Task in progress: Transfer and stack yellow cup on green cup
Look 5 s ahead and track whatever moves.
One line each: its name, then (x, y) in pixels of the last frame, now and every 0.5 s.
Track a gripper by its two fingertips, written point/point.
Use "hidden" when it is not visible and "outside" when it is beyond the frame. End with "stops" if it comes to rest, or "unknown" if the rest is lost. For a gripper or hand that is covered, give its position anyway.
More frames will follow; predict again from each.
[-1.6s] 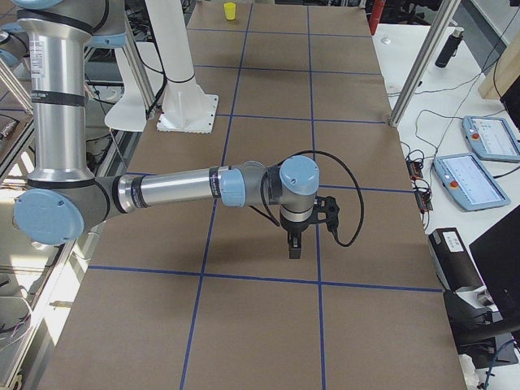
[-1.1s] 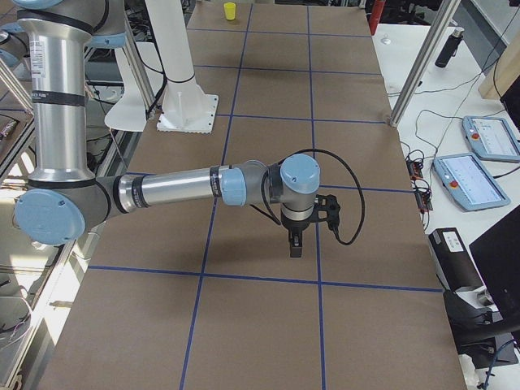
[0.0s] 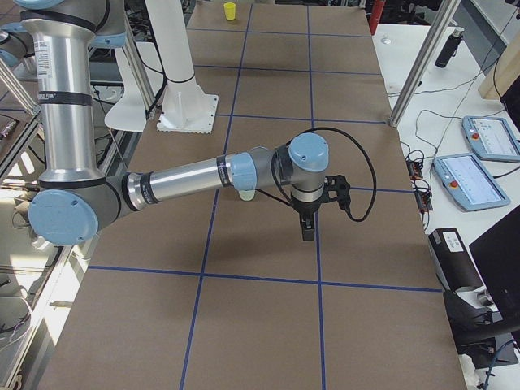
robot's left gripper: outside outside outside outside/(248, 5) (233, 5)/(246, 10) (229, 5)/(242, 8) (226, 10)/(239, 12) (225, 12)/(238, 13) (223, 13)/(236, 13) (223, 9)/(235, 9) (223, 8)/(235, 8)
robot's right gripper: (303, 210)/(306, 237) (300, 211)/(304, 239) (299, 213)/(301, 240) (292, 220)/(294, 247) (287, 219)/(289, 246) (286, 214)/(288, 242) (283, 217)/(285, 245) (282, 219)/(284, 247) stops

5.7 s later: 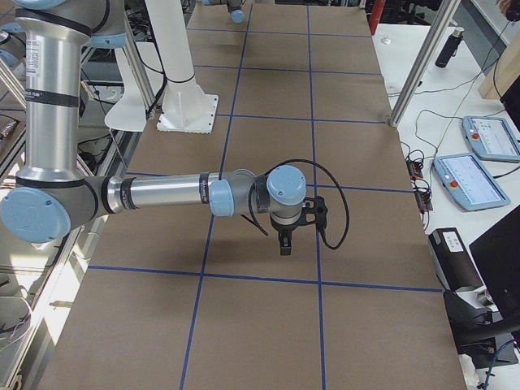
yellow cup: hidden hidden hidden hidden hidden hidden hidden (326, 39) (309, 53) (292, 68) (282, 72)
robot's left gripper: outside outside outside outside outside outside/(345, 4) (341, 19)/(338, 24) (331, 42)/(323, 45) (317, 58)/(307, 59) (295, 75)/(284, 74) (285, 81)/(274, 79)
robot's right gripper: (283, 220)/(285, 248) (289, 215)/(291, 243) (297, 209)/(299, 237) (303, 206)/(304, 234) (306, 203)/(306, 230) (309, 194)/(311, 220) (306, 185)/(309, 210) (312, 163)/(315, 187) (317, 119)/(318, 140) (308, 91)/(310, 110) (294, 80)/(296, 99)

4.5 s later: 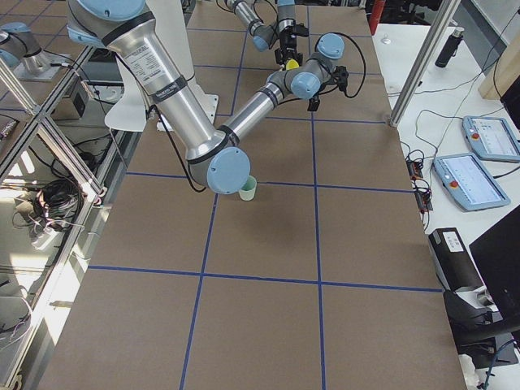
yellow cup: (292, 68) (281, 72) (277, 73) (276, 73) (275, 74) (275, 74) stops
robot's left gripper: (295, 76)/(284, 74) (285, 81)/(274, 79) (282, 81)/(270, 78) stops
robot's right gripper: (308, 90)/(309, 110) (294, 80)/(296, 99) (289, 73)/(292, 93) (287, 75)/(289, 95) (284, 79)/(286, 98) (281, 78)/(283, 96) (278, 78)/(280, 95) (278, 80)/(279, 94) (277, 82)/(278, 91) (275, 83)/(276, 90) (276, 86)/(276, 87)

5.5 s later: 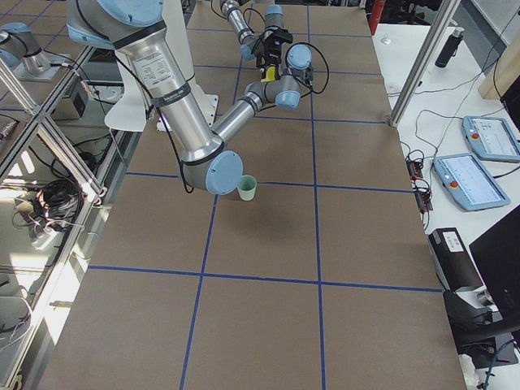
yellow cup: (271, 76) hidden hidden hidden (304, 129) (291, 141) (280, 150) (270, 156) (261, 162) (255, 167) (253, 170)
robot's left gripper: (278, 83)/(264, 79) (279, 82)/(262, 77) (281, 81)/(265, 76) (300, 75)/(286, 74) (312, 68)/(301, 70) (323, 54)/(316, 58) (332, 33)/(326, 40) (330, 5)/(323, 14) outside/(317, 7) stops
robot's right gripper: (276, 86)/(276, 87) (274, 88)/(274, 89) (285, 100)/(285, 101) (308, 120)/(308, 121) (310, 136)/(310, 136) (297, 144)/(297, 145) (283, 155)/(283, 156) (273, 165)/(273, 165) (265, 167)/(265, 168) (261, 171)/(261, 172) (258, 174)/(258, 175)

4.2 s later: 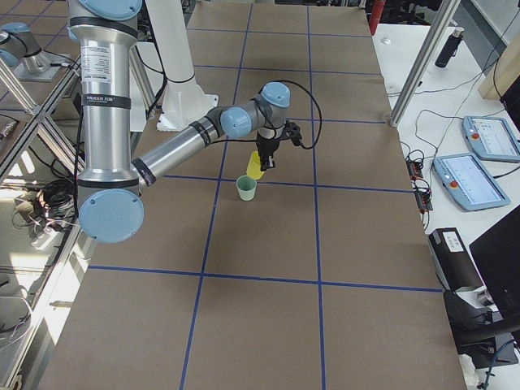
yellow cup: (256, 165) (254, 168) (252, 172) (251, 176) (249, 180) (248, 182) stops
robot's left gripper: outside/(317, 6) outside/(317, 6) outside/(318, 5) outside/(318, 5) outside/(318, 5) outside/(318, 5) outside/(319, 0) outside outside outside outside
robot's right gripper: (263, 169)/(263, 170) (259, 173)/(260, 173) (258, 175)/(258, 176) (258, 179)/(258, 180) (258, 180)/(259, 181) (257, 174)/(260, 184) (265, 165)/(270, 184) (284, 203)/(289, 224) (285, 220)/(290, 246) (278, 229)/(280, 257) (272, 237)/(270, 265)

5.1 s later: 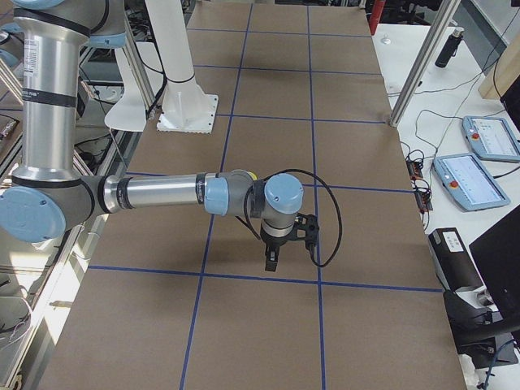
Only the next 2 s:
robot's right gripper: (272, 237)/(270, 265) (279, 232)/(277, 260) (282, 238)/(280, 266) (286, 234)/(285, 263) (288, 228)/(286, 256)

